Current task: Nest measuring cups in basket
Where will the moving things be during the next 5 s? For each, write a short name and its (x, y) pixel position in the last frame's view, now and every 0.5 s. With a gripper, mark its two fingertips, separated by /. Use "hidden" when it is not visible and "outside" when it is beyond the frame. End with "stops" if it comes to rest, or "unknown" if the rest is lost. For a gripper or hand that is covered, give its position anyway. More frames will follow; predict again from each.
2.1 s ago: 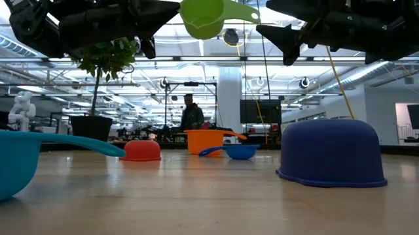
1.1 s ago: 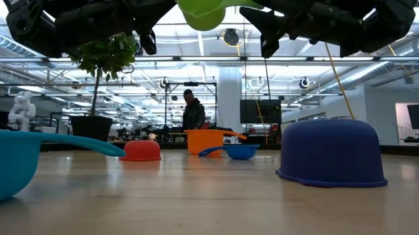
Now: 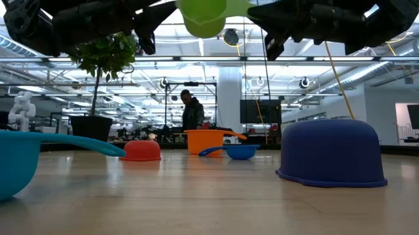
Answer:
green measuring cup: (212, 14) (214, 43) (207, 69) (198, 87) (202, 112) (203, 112) (204, 112) (204, 117) (204, 123) (205, 128) (207, 134)
robot's left gripper: (179, 1)/outside (169, 29)/(167, 13) (159, 29)/(158, 14) (158, 22)/(156, 6) (157, 11)/outside (156, 8)/outside (156, 8)/outside (156, 9)/outside (157, 9)/outside (156, 12)/outside (156, 14)/outside
robot's right gripper: (249, 14)/(249, 14) (249, 35)/(249, 35) (236, 57)/(236, 57) (229, 79)/(229, 79) (231, 95)/(231, 95) (232, 95)/(232, 96) (231, 96)/(231, 96) (232, 101)/(232, 102) (233, 102)/(233, 109) (238, 104)/(238, 118) (243, 106)/(244, 122)

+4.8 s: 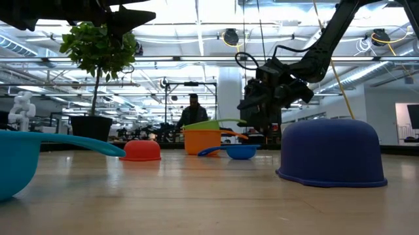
robot's right gripper: (241, 107)/(241, 122) (250, 106)/(251, 121) (260, 107)/(261, 119) (256, 113)/(255, 115) (246, 126)/(248, 125) (242, 120)/(244, 123) (233, 141)/(233, 141) (241, 142)/(240, 141) (241, 142)/(240, 141) (241, 142)/(240, 141) (249, 120)/(248, 122)

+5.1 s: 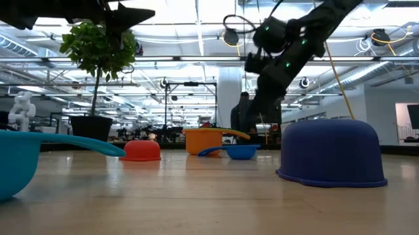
dark purple measuring cup: (331, 155) (331, 155) (331, 155) (331, 155) (331, 155) (331, 155) (331, 155) (331, 155) (327, 148) (306, 115) (285, 81)
robot's left gripper: (156, 11)/outside outside outside outside outside outside outside stops
robot's right gripper: (251, 112)/(251, 115) (266, 81)/(264, 91) (303, 54)/(290, 78) (335, 64)/(325, 92) (331, 106)/(329, 125) (336, 134)/(333, 152) (340, 136)/(334, 159) (351, 139)/(347, 162) (352, 149)/(349, 158) (341, 148)/(341, 148) (305, 91)/(305, 91)

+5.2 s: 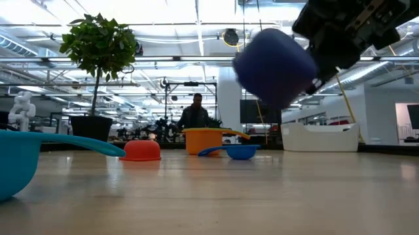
dark purple measuring cup: (276, 68) (252, 57) (229, 45) (214, 70) (203, 96) (200, 98) (200, 101) (201, 104) (202, 108) (203, 113) (205, 117)
robot's left gripper: outside outside outside (177, 26)/(177, 20) (168, 51)/(171, 47) stops
robot's right gripper: (299, 69)/(299, 69) (285, 33)/(285, 33) (263, 38)/(263, 38) (240, 56)/(240, 56) (234, 79)/(234, 79) (231, 79)/(231, 79) (234, 80)/(234, 80) (233, 84)/(233, 84) (232, 93)/(232, 93) (233, 97)/(233, 96) (234, 102)/(233, 97)

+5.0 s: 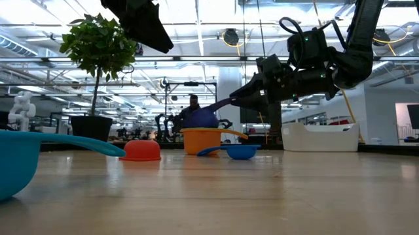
dark purple measuring cup: (205, 117) (206, 118) (206, 117) (206, 129) (207, 136) stops
robot's right gripper: (234, 102)/(233, 97) (235, 105)/(234, 99) (236, 102)/(235, 97) (244, 102)/(243, 98) (250, 105)/(251, 102) (250, 90)/(251, 91) (241, 94)/(240, 96) (234, 114)/(234, 114) (235, 128)/(234, 127) (237, 137)/(235, 134) (236, 136)/(235, 134)

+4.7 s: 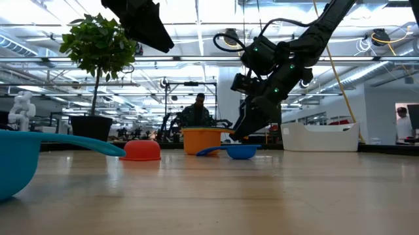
robot's left gripper: (169, 52)/(173, 48) (169, 52)/(173, 48) (169, 52)/(173, 48) (168, 25)/(171, 14) (125, 33)/(123, 21) (92, 53)/(91, 37) (44, 25)/outside outside outside outside outside
robot's right gripper: (236, 136)/(234, 134) (236, 136)/(235, 135) (235, 131)/(234, 130) (239, 113)/(238, 114) (241, 88)/(239, 90) (248, 85)/(245, 88) (253, 86)/(250, 89) (253, 86)/(250, 89) (253, 86)/(250, 89) (252, 85)/(249, 89) (249, 87)/(246, 89)

